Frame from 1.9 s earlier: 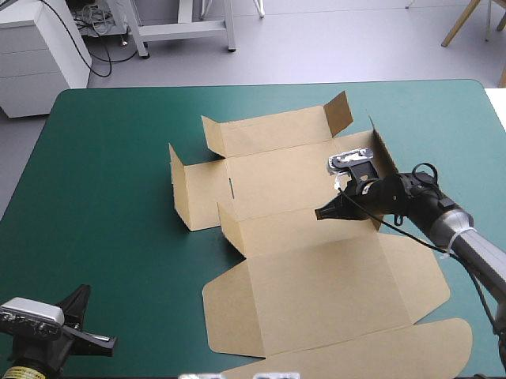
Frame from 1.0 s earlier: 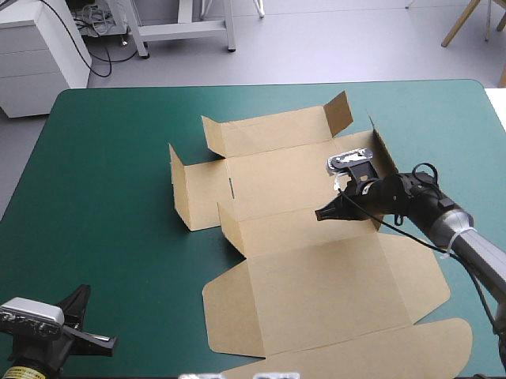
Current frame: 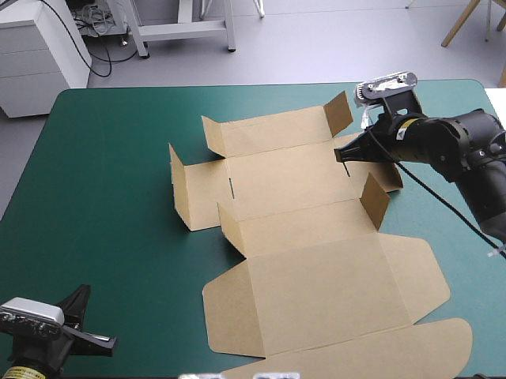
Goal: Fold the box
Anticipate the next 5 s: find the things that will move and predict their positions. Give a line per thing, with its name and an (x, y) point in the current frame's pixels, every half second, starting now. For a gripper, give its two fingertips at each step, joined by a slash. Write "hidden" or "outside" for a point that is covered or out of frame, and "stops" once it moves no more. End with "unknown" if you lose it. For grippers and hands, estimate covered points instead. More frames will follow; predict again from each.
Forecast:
brown cardboard box: (315, 246) (315, 246) (315, 246) (315, 246) (315, 246) (315, 246) (315, 246) (315, 246) (303, 247) (284, 252) (276, 256)
right gripper: (353, 149)/(358, 148) (366, 161)/(373, 159) (373, 182)/(396, 172) (360, 192)/(393, 181) (353, 200)/(389, 188) (354, 203)/(391, 192) (355, 210)/(393, 199) (364, 211)/(381, 207) (355, 200)/(359, 198) (314, 186)/(317, 183) (288, 180)/(289, 176)

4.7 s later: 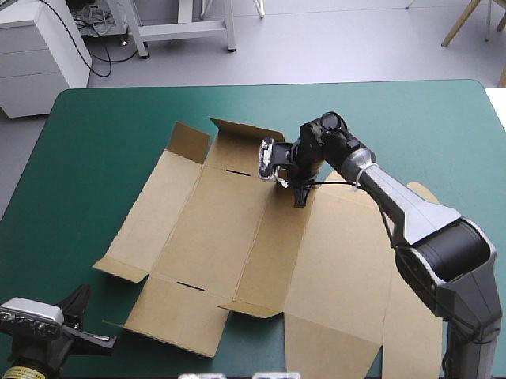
left gripper: (83, 285)/(89, 287) (83, 285)/(89, 286) (83, 284)/(89, 286) (83, 284)/(89, 286) (75, 283)/(97, 287) (66, 282)/(105, 289) (52, 259)/(97, 266) (33, 223)/(79, 230) (33, 200)/(80, 204) (66, 202)/(86, 207) (91, 235)/(108, 231)
right gripper: (294, 181)/(296, 177) (285, 180)/(286, 176) (275, 179)/(275, 175) (266, 176)/(274, 162) (262, 164)/(279, 147) (268, 154)/(291, 140) (293, 174)/(320, 160) (328, 211)/(359, 195) (350, 241)/(376, 219) (378, 265)/(410, 248) (386, 270)/(423, 256)

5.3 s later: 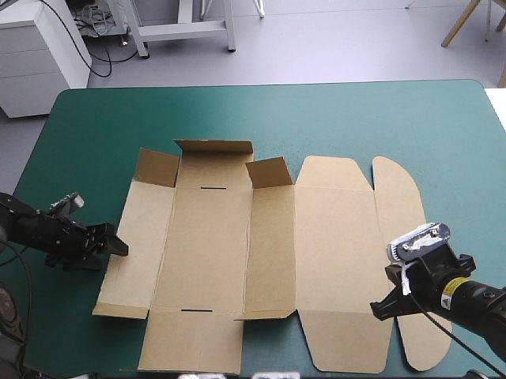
brown cardboard box: (274, 259) (279, 258) (282, 258) (283, 255) (279, 245) (272, 239) (263, 239) (278, 250) (282, 254) (281, 256) (273, 264)
left gripper: (101, 265)/(127, 251) (151, 264)/(164, 261) (158, 263)/(162, 261) (156, 254)/(160, 252) (153, 223)/(157, 222) (161, 188)/(165, 190) (179, 162)/(182, 165) (222, 153)/(225, 158) (234, 153)/(236, 159) (244, 157)/(245, 163) (242, 178)/(242, 183)
right gripper: (387, 269)/(424, 255) (387, 267)/(424, 253) (387, 267)/(424, 253) (387, 267)/(424, 253) (387, 267)/(423, 253) (386, 267)/(423, 253) (385, 267)/(422, 253) (385, 267)/(422, 253) (385, 267)/(422, 253) (384, 267)/(422, 252) (388, 259)/(427, 245)

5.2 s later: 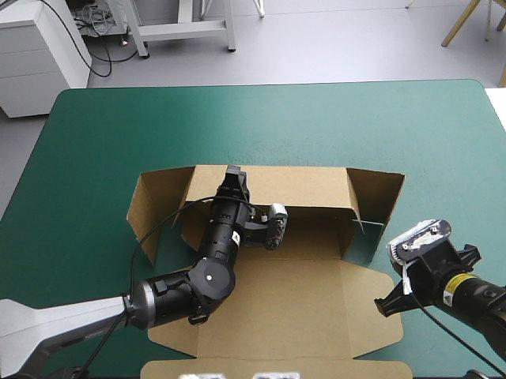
brown cardboard box: (270, 267) (269, 268) (268, 268) (267, 268) (265, 268) (262, 268) (260, 268) (260, 268) (243, 268) (240, 270) (265, 261)
left gripper: (241, 185)/(241, 190) (239, 186)/(239, 191) (239, 186)/(239, 191) (239, 186)/(239, 191) (238, 186)/(238, 191) (237, 186)/(237, 191) (237, 186)/(237, 191) (237, 186)/(237, 191) (226, 182)/(226, 187) (234, 172)/(233, 209) (252, 182)/(247, 229)
right gripper: (390, 257)/(429, 242) (382, 229)/(434, 222) (392, 141)/(450, 140) (381, 154)/(426, 154) (374, 185)/(402, 182) (366, 215)/(377, 210) (338, 237)/(347, 229) (311, 243)/(336, 231) (319, 232)/(330, 227) (319, 228)/(325, 225) (332, 199)/(339, 197)

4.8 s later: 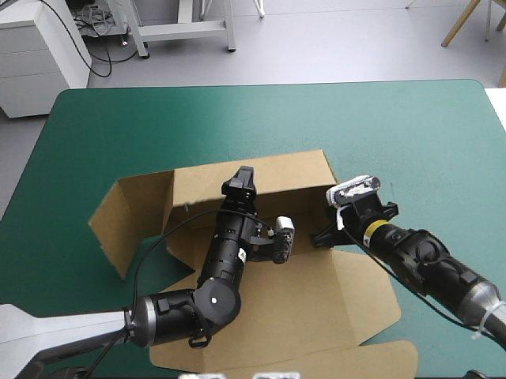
brown cardboard box: (253, 266) (283, 253) (292, 249) (289, 249) (288, 250) (281, 255) (283, 267) (289, 264) stops
left gripper: (247, 175)/(244, 224) (258, 192)/(253, 237) (220, 159)/(225, 196) (104, 140)/(114, 166) (52, 151)/(63, 176) stops
right gripper: (327, 211)/(334, 208) (340, 180)/(346, 178) (344, 170)/(350, 168) (344, 170)/(350, 168) (347, 173)/(354, 172) (349, 183)/(356, 182) (346, 198)/(352, 197) (333, 181)/(347, 179) (321, 176)/(355, 169) (324, 180)/(360, 173) (328, 184)/(365, 176)

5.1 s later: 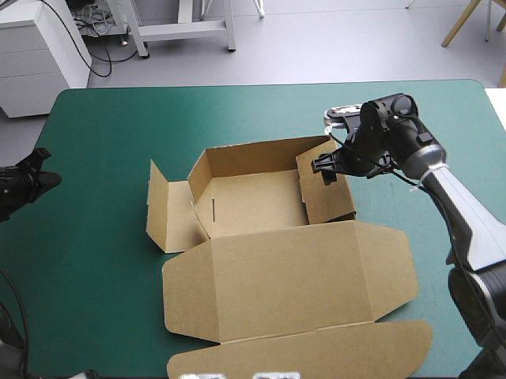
brown cardboard box: (289, 264) (289, 264) (285, 251) (278, 231) (270, 211) (250, 197) (260, 184) (269, 181) (271, 181) (275, 186) (277, 188)
left gripper: (50, 153)/(62, 179) (50, 153)/(61, 179) (55, 159)/(65, 180) (63, 168)/(71, 182) (72, 178)/(77, 183) (104, 158)/(107, 162) (145, 144)/(147, 148) (169, 136)/(172, 140) (178, 129)/(181, 136) (191, 133)/(198, 140) (202, 136)/(211, 141)
right gripper: (328, 184)/(366, 177) (323, 194)/(359, 188) (330, 186)/(359, 182) (345, 168)/(363, 165) (360, 150)/(367, 148) (346, 136)/(353, 135) (331, 125)/(338, 124) (331, 118)/(338, 117) (331, 118)/(338, 116) (322, 113)/(329, 111) (317, 110)/(324, 108)

